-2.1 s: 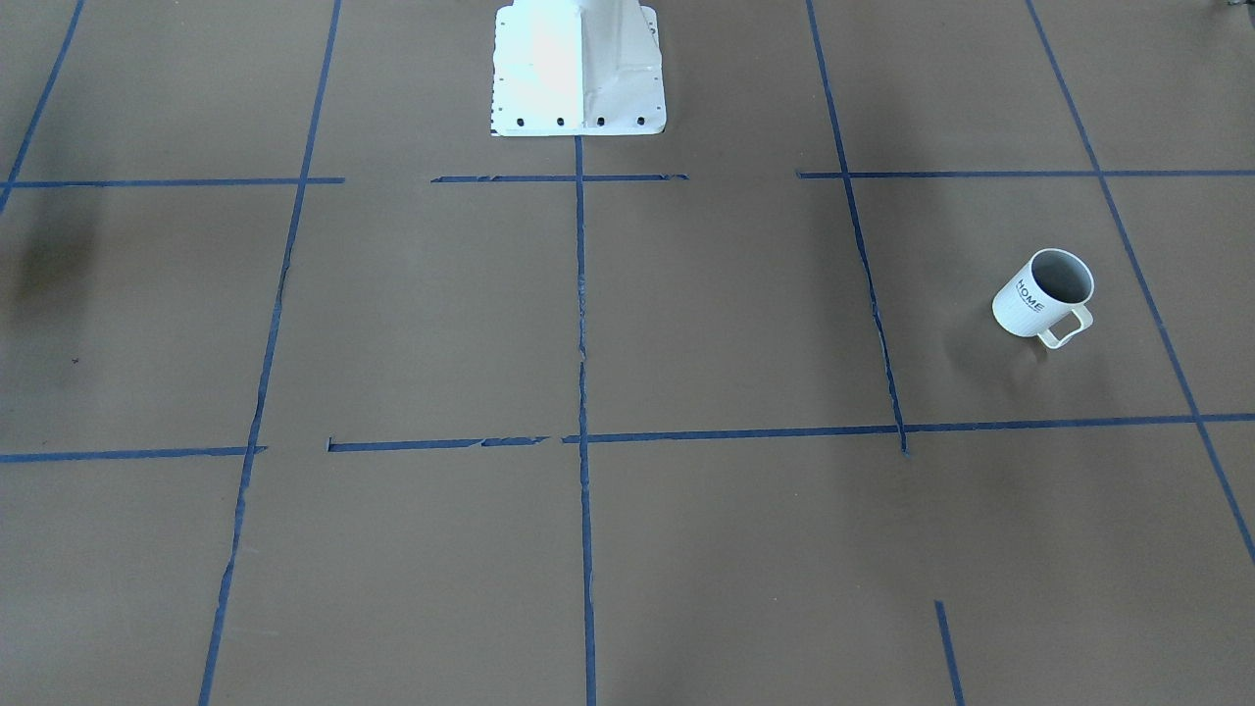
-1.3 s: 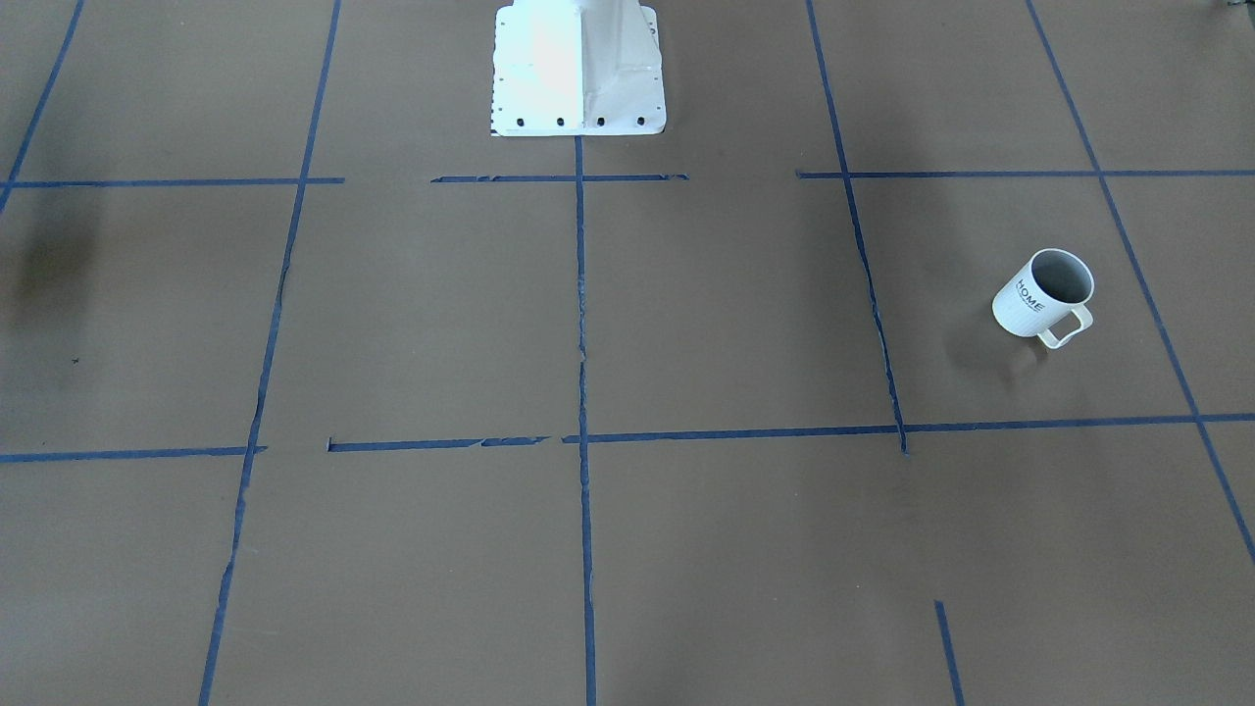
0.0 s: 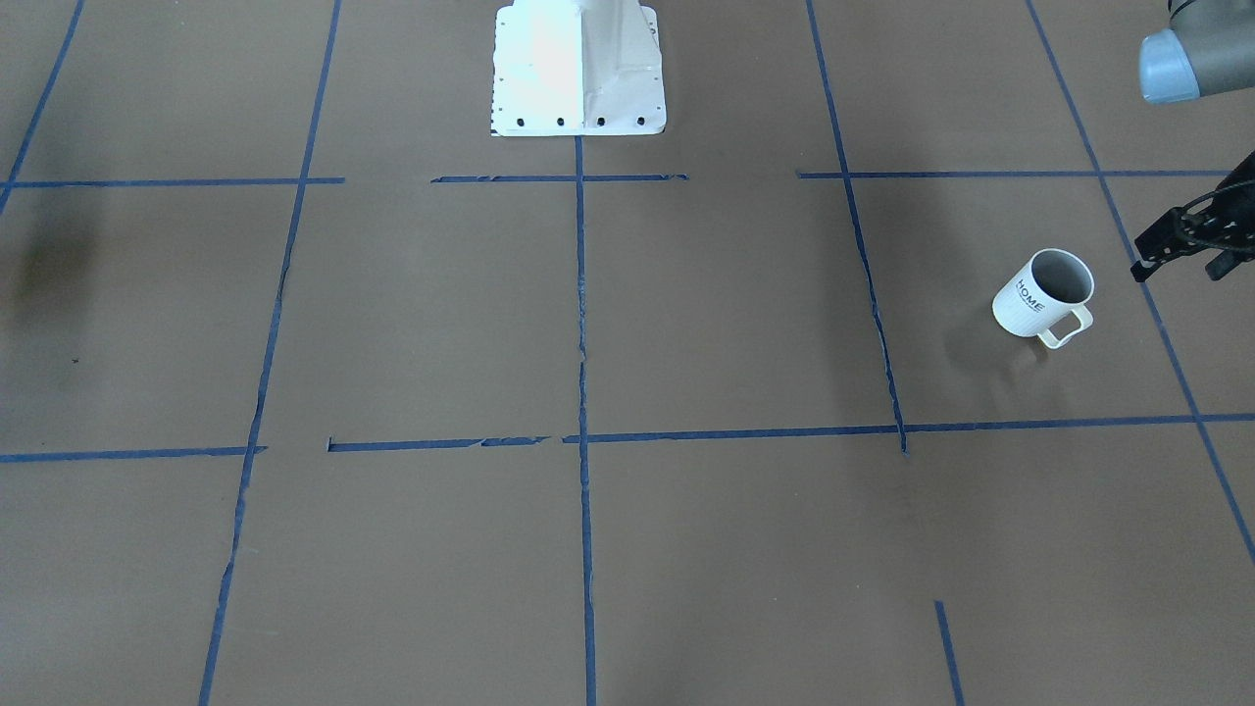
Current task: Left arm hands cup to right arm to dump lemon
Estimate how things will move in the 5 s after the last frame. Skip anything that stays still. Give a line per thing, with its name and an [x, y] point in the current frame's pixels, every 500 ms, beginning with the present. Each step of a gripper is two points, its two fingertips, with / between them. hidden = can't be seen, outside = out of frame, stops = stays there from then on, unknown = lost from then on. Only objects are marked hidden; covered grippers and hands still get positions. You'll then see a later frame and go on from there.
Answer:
white mug: [1043, 296] [1043, 296] [1043, 296] [1042, 288] [1039, 282] [1032, 295] [951, 322] [864, 339] [767, 332] [698, 321] [647, 307]
yellow-green lemon: hidden hidden hidden hidden hidden hidden hidden [862, 341] [765, 333] [696, 321] [645, 307]
robot's left gripper: [1211, 276]/[1141, 277] [1143, 288]/[1080, 287] [1115, 283]/[1054, 282] [1081, 279]/[1067, 279] [1090, 257]/[1087, 257] [1077, 273]/[1075, 274] [1016, 305]/[1013, 305] [897, 318]/[895, 319] [792, 304]/[790, 305] [733, 306]/[730, 307] [675, 286]/[673, 288]
robot's right gripper: outside outside outside outside outside outside outside [188, 369]/[110, 440] [418, 326]/[358, 395] [574, 258]/[522, 320] [605, 243]/[553, 300]

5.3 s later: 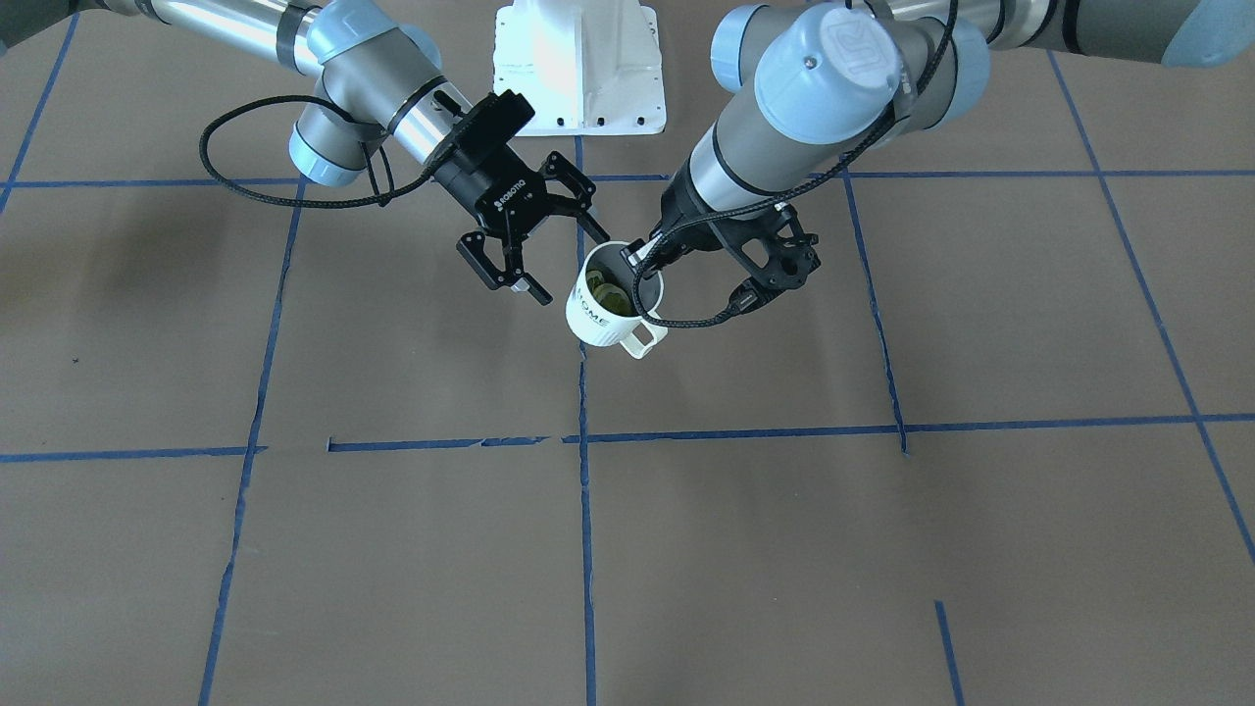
white mug: [614, 298] [593, 281] [580, 272] [582, 281] [574, 286] [489, 340] [351, 379] [190, 390] hidden hidden hidden
yellow-green lemon: [612, 298] [590, 281] [576, 272] [578, 281] [570, 288] [489, 342] [352, 379] [190, 388] hidden hidden hidden
robot's left gripper: [647, 272]/[644, 274] [622, 253]/[620, 254] [610, 239]/[606, 241] [632, 217]/[598, 233] [727, 239]/[663, 269] [842, 309]/[775, 323] [973, 326]/[898, 318] [1016, 317]/[940, 308] stops
robot's right gripper: [605, 245]/[552, 301] [605, 246]/[551, 301] [605, 245]/[552, 301] [607, 245]/[561, 295] [602, 251]/[556, 300] [544, 301]/[488, 348] [387, 369]/[315, 409] [146, 357]/[56, 384] outside outside outside

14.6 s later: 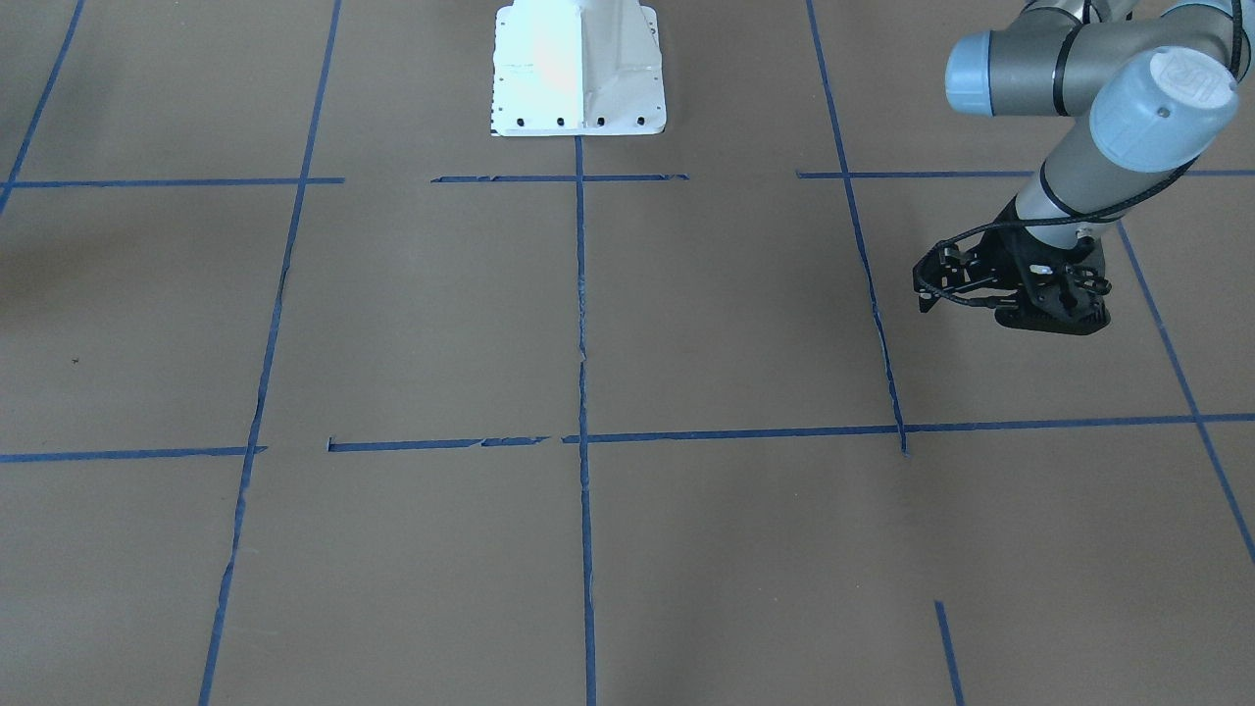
white mug: hidden hidden hidden hidden hidden hidden [411, 380] [550, 330] [574, 323] [596, 317] [605, 314]
robot's left gripper: [1003, 317]/[925, 308] [1005, 316]/[927, 307] [1002, 316]/[924, 308] [990, 318]/[913, 308] [979, 319]/[901, 307] [966, 324]/[887, 313] [928, 337]/[848, 331] [855, 324]/[775, 324] [768, 300]/[693, 301] [723, 296]/[655, 301] [706, 297]/[645, 304]
robot's right gripper: outside outside outside outside outside [209, 390]/[123, 436] [481, 346]/[414, 386] [583, 304]/[523, 337] [621, 296]/[563, 327] [636, 290]/[578, 318] [640, 286]/[583, 314]

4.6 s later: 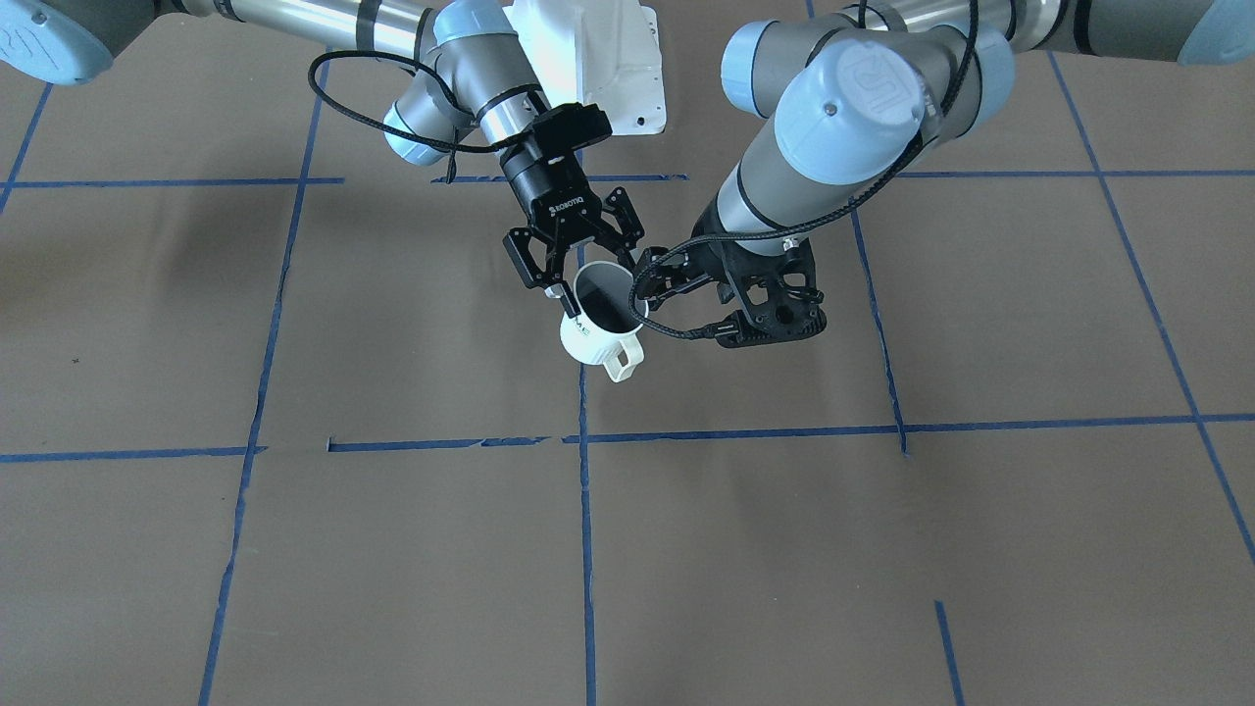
white mug: [602, 316] [606, 313] [609, 311] [612, 308] [614, 305] [617, 303] [619, 302] [653, 331] [692, 366] [760, 379] [889, 344]
robot's left gripper: [719, 298]/[653, 303] [699, 299]/[642, 305] [682, 303]/[634, 308] [676, 303]/[633, 306] [674, 306]/[638, 309] [667, 309]/[645, 311] [660, 310]/[654, 310] [665, 314]/[659, 315] [691, 341]/[687, 341] [806, 393]/[802, 394] [978, 397]/[974, 397]
robot's right gripper: [637, 289]/[580, 316] [641, 286]/[584, 313] [643, 284]/[586, 312] [647, 278]/[591, 306] [649, 274]/[594, 303] [650, 274]/[595, 302] [662, 267]/[607, 296] [664, 264]/[608, 295] [665, 258]/[600, 294] [667, 253]/[603, 288] [656, 272]/[587, 307]

